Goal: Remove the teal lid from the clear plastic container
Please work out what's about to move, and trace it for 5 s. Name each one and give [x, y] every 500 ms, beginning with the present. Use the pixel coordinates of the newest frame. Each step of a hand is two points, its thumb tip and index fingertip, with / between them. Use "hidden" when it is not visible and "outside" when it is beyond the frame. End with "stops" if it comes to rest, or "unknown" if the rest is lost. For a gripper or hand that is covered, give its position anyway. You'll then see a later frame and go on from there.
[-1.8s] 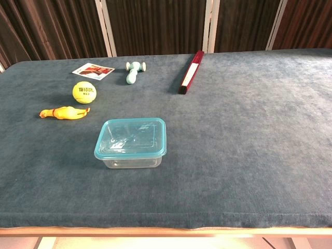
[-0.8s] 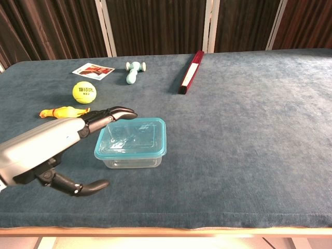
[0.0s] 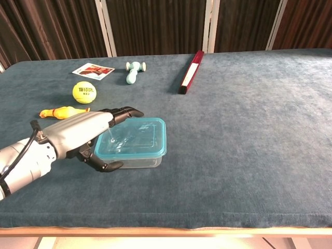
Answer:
teal plastic lid: [132, 137] [132, 136] [132, 135] [132, 135] [147, 146] [169, 159] [178, 163] [181, 163] stops
clear plastic container: [132, 145] [133, 144] [133, 143] [133, 143] [147, 154] [169, 167] [178, 171] stops
left robot hand: [122, 163]/[143, 115] [125, 161]/[145, 115] [126, 159]/[145, 115] [127, 158]/[143, 113] [141, 172]/[157, 122] [162, 188]/[179, 132] [170, 192]/[187, 135] stops
right robot hand: outside outside outside outside outside [267, 178]/[235, 135] [224, 183]/[211, 162] [215, 195]/[201, 172] [212, 193]/[200, 172] [211, 189]/[201, 168] [211, 184]/[203, 164]

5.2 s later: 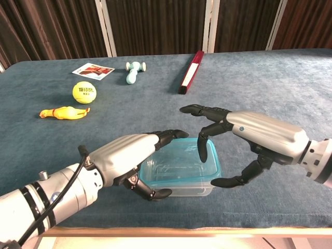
teal plastic lid: [180, 161] [179, 159] [179, 157] [181, 156] [181, 156] [185, 154] [190, 146] [193, 132] [205, 113] [245, 88] [258, 117]
clear plastic container: [179, 169] [179, 168] [179, 169] [183, 175] [182, 177] [188, 179] [194, 177] [196, 169] [194, 167] [190, 177] [190, 177]
left robot hand: [172, 191]/[188, 135] [170, 190]/[186, 134] [168, 191]/[185, 135] [170, 196]/[189, 138] [170, 197]/[188, 138] [175, 197]/[190, 138] [181, 193]/[197, 134] [179, 178]/[196, 118] [165, 157]/[182, 97] [118, 130]/[134, 75] [80, 142]/[98, 94]
right robot hand: [211, 182]/[204, 161] [210, 176]/[204, 156] [209, 169]/[203, 150] [210, 161]/[202, 147] [208, 161]/[203, 152] [208, 153]/[208, 147] [208, 145]/[209, 138] [212, 130]/[213, 122] [222, 111]/[223, 105] [260, 86]/[261, 80] [272, 115]/[251, 101]

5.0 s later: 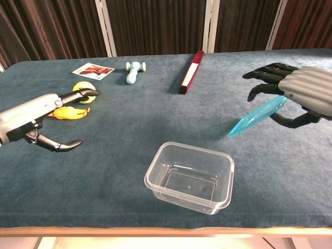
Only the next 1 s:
teal plastic lid: [258, 115] [260, 142] [260, 147]
left robot hand: [82, 141]/[100, 93] [43, 152]/[68, 103] outside
right robot hand: [270, 114]/[249, 101] [309, 125]/[274, 103] outside

